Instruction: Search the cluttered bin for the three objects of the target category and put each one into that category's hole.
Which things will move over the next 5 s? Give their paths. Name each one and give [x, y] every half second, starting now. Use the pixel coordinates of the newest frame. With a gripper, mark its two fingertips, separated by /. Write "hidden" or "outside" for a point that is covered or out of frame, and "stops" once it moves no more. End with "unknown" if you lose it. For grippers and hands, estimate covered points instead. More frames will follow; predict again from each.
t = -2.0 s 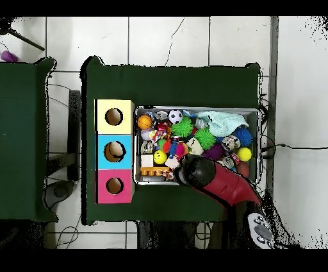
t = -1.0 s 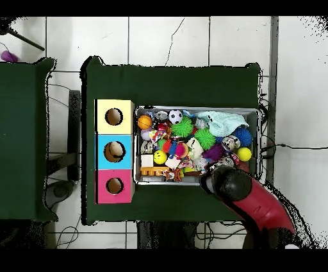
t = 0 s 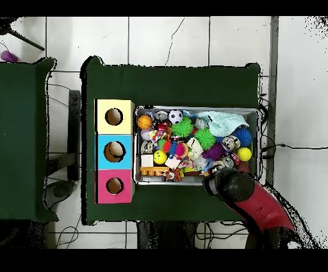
gripper: [219, 177]/[219, 177] [216, 174]/[216, 174] [214, 171]/[214, 171] [209, 172]/[209, 172] [206, 175]/[206, 175] [203, 178]/[203, 178] [199, 181]/[199, 181] [191, 186]/[191, 186] [177, 189]/[177, 189] [164, 189]/[164, 189] [148, 188]/[151, 192]

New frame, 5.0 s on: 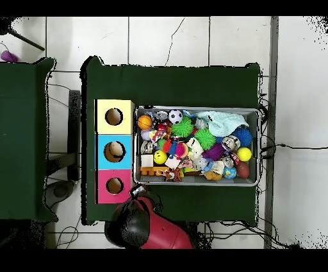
gripper: [149, 189]/[151, 192] [146, 189]/[152, 197] [162, 186]/[167, 196] [183, 186]/[186, 197] [180, 187]/[183, 196] [175, 186]/[179, 195] [174, 193]/[178, 203] [172, 192]/[176, 201] [176, 184]/[180, 192] [178, 176]/[182, 185] [179, 169]/[183, 178]

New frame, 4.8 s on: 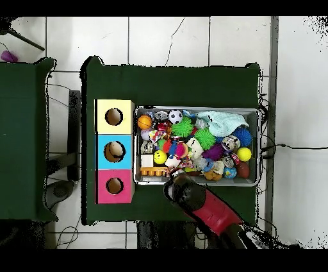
gripper: [178, 172]/[182, 181] [183, 165]/[187, 174] [187, 162]/[191, 171] [187, 160]/[192, 169] [189, 161]/[194, 170] [189, 162]/[194, 170] [189, 162]/[194, 170] [193, 160]/[198, 169] [203, 158]/[207, 167] [213, 154]/[218, 163] [212, 151]/[216, 160]

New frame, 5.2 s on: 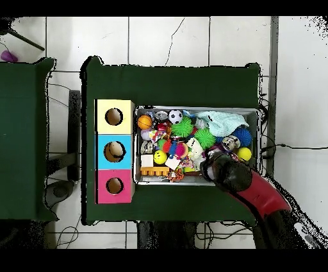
gripper: [211, 151]/[215, 159] [204, 148]/[209, 157] [196, 152]/[200, 160] [187, 153]/[193, 161] [180, 156]/[186, 164] [177, 162]/[183, 170] [181, 168]/[187, 176] [186, 171]/[191, 179] [186, 174]/[191, 182] stops

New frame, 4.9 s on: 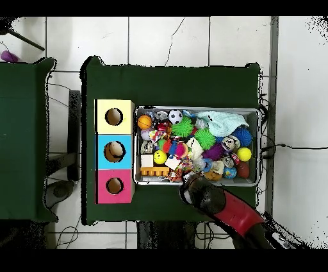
crushed plastic bottle with blue label: [202, 165] [202, 165] [203, 164] [204, 164] [204, 164] [204, 164] [205, 165] [207, 164] [207, 160] [200, 158] [189, 161]
gripper: [186, 174]/[191, 182] [188, 171]/[193, 179] [190, 168]/[195, 176] [197, 166]/[203, 173] [199, 165]/[205, 172] [197, 163]/[203, 170] [199, 164]/[199, 165] [200, 164]/[200, 164] [200, 162]/[200, 162] [193, 160]/[193, 160] [183, 164]/[183, 164]

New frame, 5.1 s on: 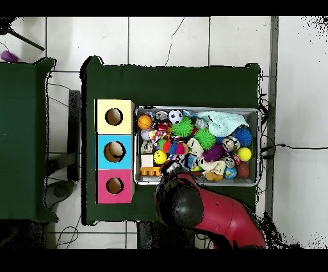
crushed plastic bottle with blue label: [187, 161] [174, 164] [161, 166] [149, 170] [136, 175] [133, 177] [133, 177] [127, 177] [121, 170] [127, 161] [136, 152]
gripper: [181, 165]/[181, 165] [169, 167]/[169, 167] [156, 169]/[156, 169] [145, 174]/[145, 174] [133, 179]/[133, 179] [129, 181]/[129, 181] [130, 180]/[130, 180] [123, 180]/[123, 180] [114, 175]/[114, 175] [121, 162]/[121, 162] [129, 154]/[129, 154]

